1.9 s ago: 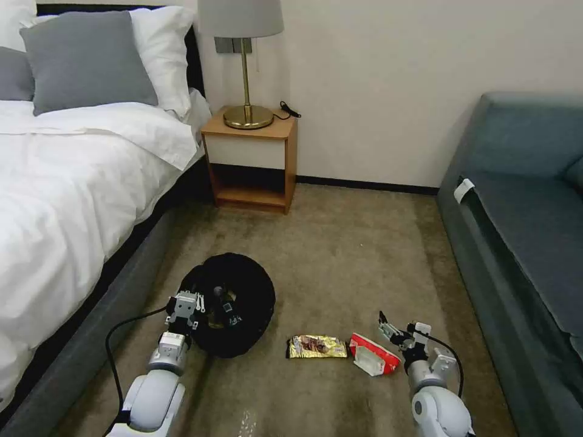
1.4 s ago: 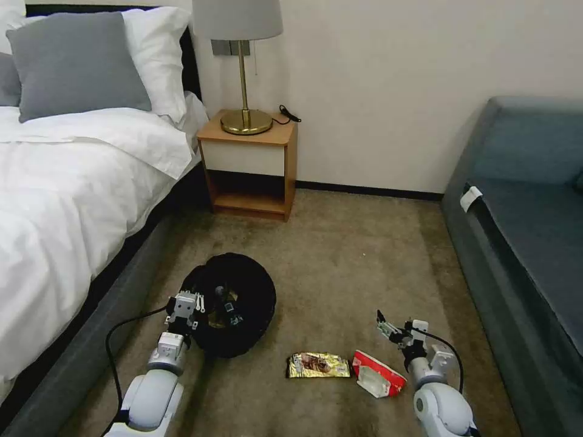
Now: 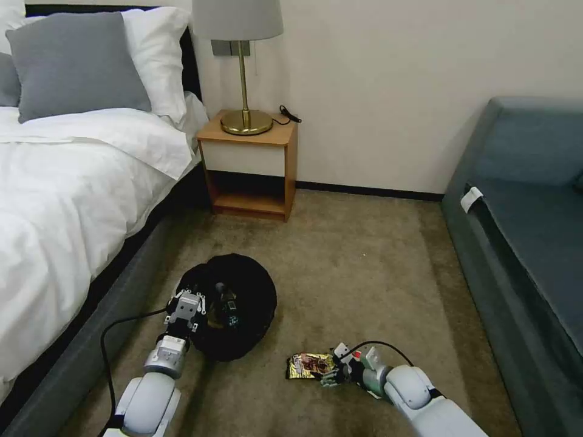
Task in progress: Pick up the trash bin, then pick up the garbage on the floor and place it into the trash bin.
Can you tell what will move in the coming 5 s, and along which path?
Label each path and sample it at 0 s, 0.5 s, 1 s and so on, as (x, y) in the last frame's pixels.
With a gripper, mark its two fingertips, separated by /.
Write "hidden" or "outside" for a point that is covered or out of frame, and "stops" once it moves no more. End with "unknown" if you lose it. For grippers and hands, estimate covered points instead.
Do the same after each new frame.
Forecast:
trash bin with black liner: (226, 307) (223, 308) (222, 307) (222, 306) (223, 306) (227, 305) (231, 305) (236, 306) stops
gold snack wrapper: (318, 366) (318, 366) (317, 367) (318, 366) (322, 365) (320, 318) (306, 299) (283, 300) (261, 301) (249, 307) (243, 314)
robot's left gripper: (199, 278)/(201, 279) (198, 280)/(200, 281) (197, 279)/(200, 280) (196, 279)/(198, 280) (196, 278)/(198, 279) (197, 276)/(199, 277) (207, 277)/(210, 278) (214, 278)/(216, 279) stops
robot's right gripper: (332, 351)/(313, 374) (333, 353)/(313, 375) (334, 357)/(317, 377) (327, 364)/(321, 372) (328, 366)/(328, 366) (327, 331)/(327, 331) (319, 274)/(319, 274) (270, 273)/(270, 273) (254, 300)/(254, 300) (267, 303)/(261, 306) (280, 298)/(259, 309)

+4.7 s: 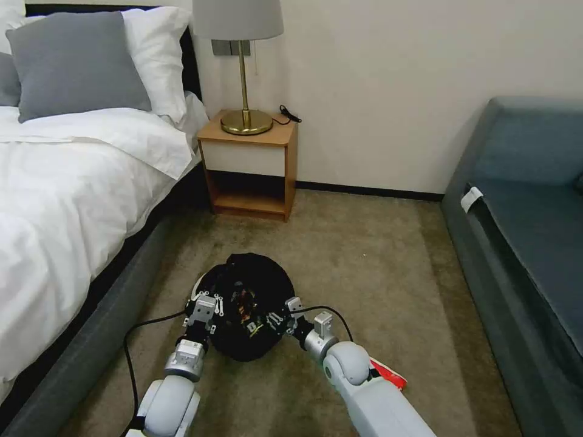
gold snack wrapper: (247, 311) (240, 315) (239, 317) (242, 318) (244, 319) (244, 322) stops
red and white carton: (378, 374) (378, 374) (378, 374) (378, 374) (378, 374) (378, 374) (378, 374) (378, 373) (377, 370) (381, 369) (381, 352)
robot's right gripper: (272, 302)/(261, 308) (285, 295)/(260, 307) (311, 283)/(284, 293) (357, 299)/(328, 307) (371, 330)/(342, 345) (374, 360)/(346, 378) (383, 366)/(357, 384) (391, 365)/(366, 380) (384, 370)/(373, 377) (381, 374)/(381, 374) (380, 354)/(380, 354)

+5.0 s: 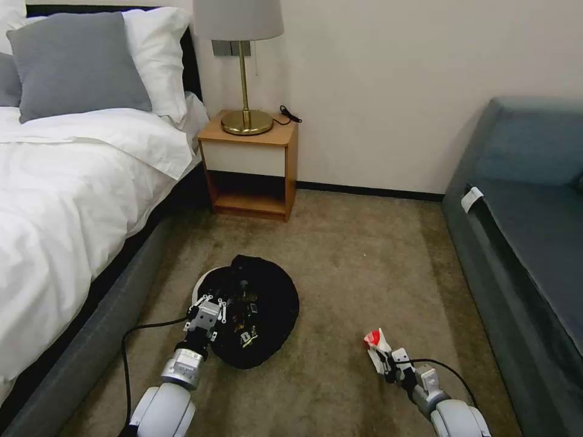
trash bin with black liner: (246, 311) (250, 316) (252, 320) (265, 318) (269, 317) (267, 319) (264, 320) (260, 318) (261, 311) (247, 297) (242, 282)
gold snack wrapper: (245, 324) (248, 330) (251, 334) (264, 333) (268, 331) (265, 333) (262, 334) (258, 331) (260, 325) (251, 310) hidden
red and white carton: (381, 352) (370, 307) (322, 290) (296, 304) (287, 308) (285, 314) (282, 320) (278, 318) (279, 309) (258, 297) (240, 291)
robot's left gripper: (221, 283)/(224, 284) (224, 287)/(227, 288) (227, 291)/(230, 292) (242, 289)/(244, 290) (245, 288)/(248, 289) (243, 290)/(245, 291) (240, 290)/(242, 291) (235, 289)/(237, 289) (230, 283)/(232, 283) (208, 277)/(211, 277) (205, 273)/(207, 272)
robot's right gripper: (380, 354)/(380, 354) (368, 309)/(368, 309) (322, 289)/(322, 290) (282, 312)/(282, 312) (289, 306)/(283, 309) (298, 292)/(275, 304) (318, 282)/(286, 294) (393, 287)/(359, 290) (429, 308)/(393, 305) (447, 316)/(409, 311) (455, 317)/(417, 311)

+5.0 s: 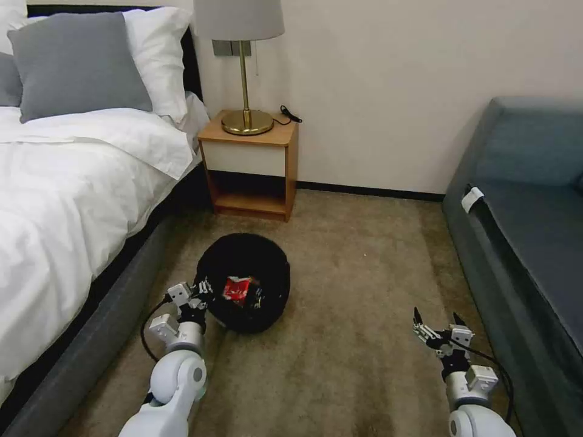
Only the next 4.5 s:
trash bin with black liner: (242, 282) (253, 272) (249, 284) stops
robot's left gripper: (205, 273)/(207, 272) (213, 270)/(214, 269) (210, 280)/(214, 277) (196, 289)/(214, 274) (175, 282)/(209, 272) (189, 285)/(229, 291) (195, 288)/(235, 296) stops
robot's right gripper: (455, 317)/(417, 311) (450, 317)/(413, 311) (439, 318)/(404, 312) stops

